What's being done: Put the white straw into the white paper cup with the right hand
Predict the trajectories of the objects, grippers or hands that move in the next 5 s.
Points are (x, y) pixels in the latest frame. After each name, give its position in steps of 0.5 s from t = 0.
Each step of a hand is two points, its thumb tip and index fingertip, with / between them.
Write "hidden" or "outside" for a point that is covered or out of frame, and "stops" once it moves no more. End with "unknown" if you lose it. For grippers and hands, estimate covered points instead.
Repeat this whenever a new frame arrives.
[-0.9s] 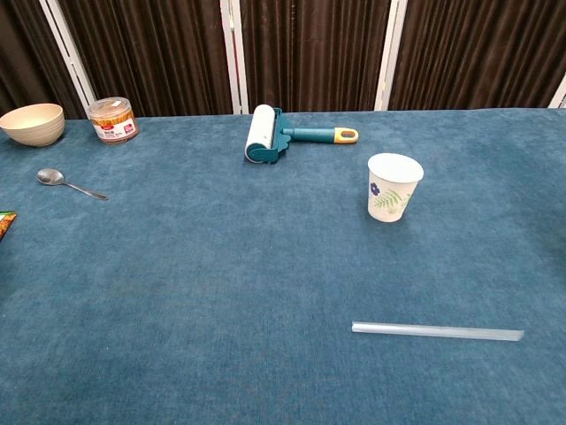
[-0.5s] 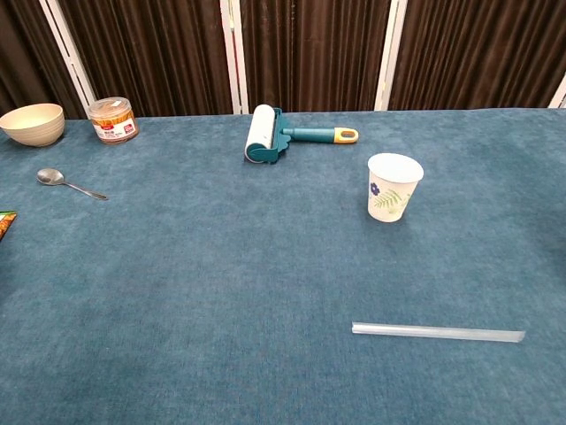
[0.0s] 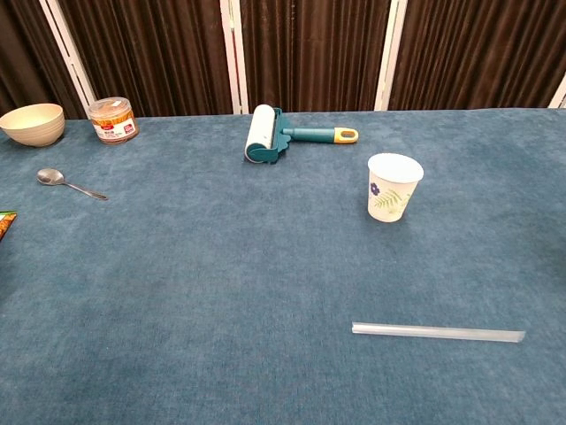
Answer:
translucent white straw: (438, 332) (438, 332) (438, 332) (438, 332) (438, 332) (438, 332) (436, 328) (429, 312) (421, 220) (404, 93) (375, 75)
right robot hand: outside (561, 205)/(539, 162) (505, 283)/(492, 250) (481, 327)/(470, 297) (449, 341)/(441, 314) (429, 341)/(423, 322) (420, 336)/(416, 322) (413, 319)/(408, 306) (411, 225)/(407, 212) (398, 86)/(399, 78) (370, 58)/(373, 55)

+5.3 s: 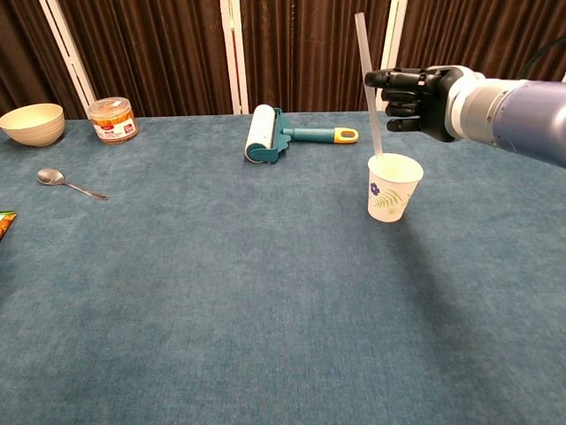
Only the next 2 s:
translucent white straw: (371, 97) (389, 109) (370, 152) stops
right robot hand: (366, 80)/(369, 77) (386, 92)/(388, 89) (386, 105)/(395, 101) (395, 88)/(406, 83) (467, 102)/(466, 42)

